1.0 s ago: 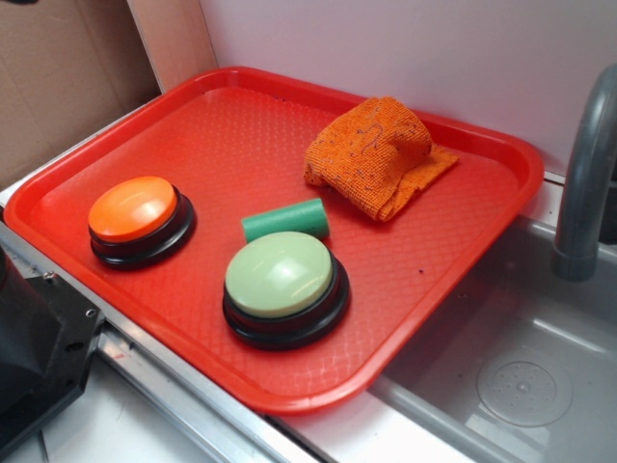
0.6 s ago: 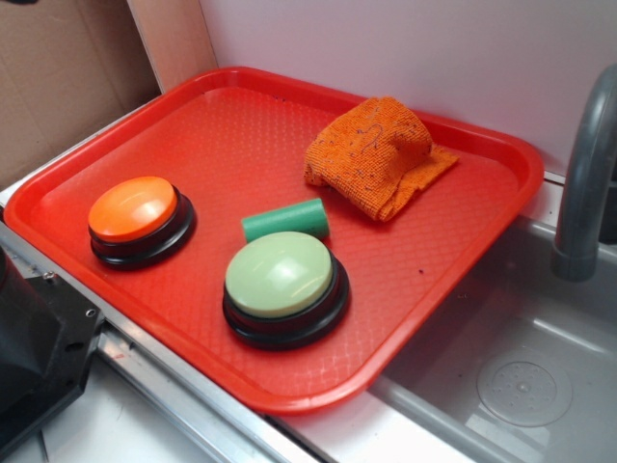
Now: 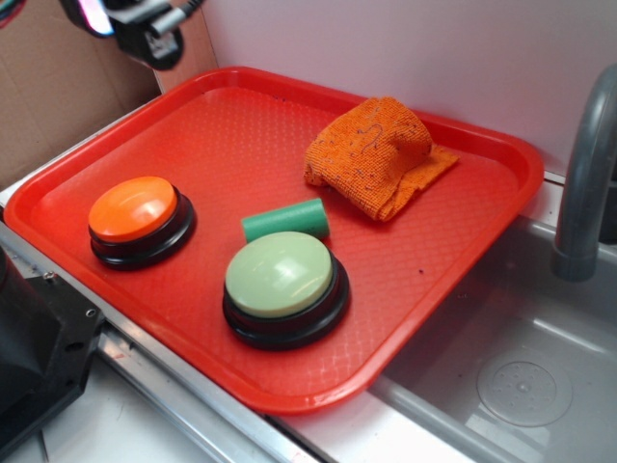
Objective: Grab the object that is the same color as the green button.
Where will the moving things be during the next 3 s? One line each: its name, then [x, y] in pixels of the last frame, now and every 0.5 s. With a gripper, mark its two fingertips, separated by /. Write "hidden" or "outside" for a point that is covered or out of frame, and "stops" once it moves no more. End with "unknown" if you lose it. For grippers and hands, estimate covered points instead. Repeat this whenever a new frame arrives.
green cylinder: [285, 225] [285, 225] [285, 225] [285, 225] [270, 228] [249, 190] [228, 151]
robot's right gripper: [121, 37]/[170, 58] [216, 106]/[269, 126] [270, 171]/[329, 189] [289, 213]/[347, 236] [287, 222]/[335, 244] [289, 219]/[327, 240] [252, 150]/[286, 170]

